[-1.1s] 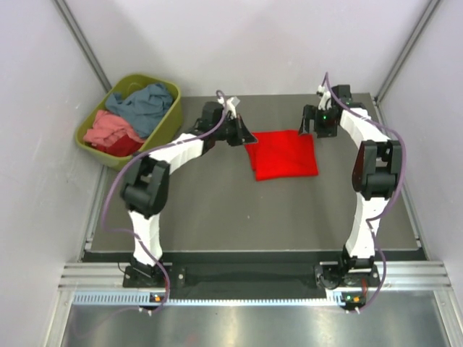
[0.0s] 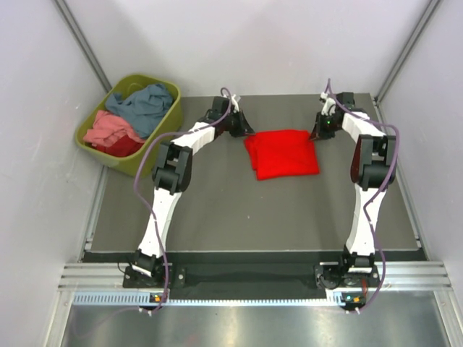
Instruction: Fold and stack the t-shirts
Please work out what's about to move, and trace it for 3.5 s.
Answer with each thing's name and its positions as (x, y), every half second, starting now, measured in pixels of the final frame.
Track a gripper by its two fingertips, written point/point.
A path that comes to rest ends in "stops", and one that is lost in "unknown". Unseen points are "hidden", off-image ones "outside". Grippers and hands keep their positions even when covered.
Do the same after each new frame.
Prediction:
folded red t-shirt: (284, 154) (302, 143) (327, 131) (339, 125) stops
robot's left gripper: (254, 132)/(254, 132) (236, 119)/(236, 119) (238, 141)/(238, 141) (237, 137)/(237, 137) (227, 132)/(227, 132) (216, 133)/(219, 133) (204, 151)/(220, 152) (205, 150)/(221, 150)
robot's right gripper: (310, 139)/(310, 139) (330, 128)/(330, 128) (359, 117)/(359, 117) (365, 110)/(366, 110) (366, 89)/(391, 93) (299, 105)/(326, 107) (279, 141)/(304, 144) (284, 137)/(309, 140)

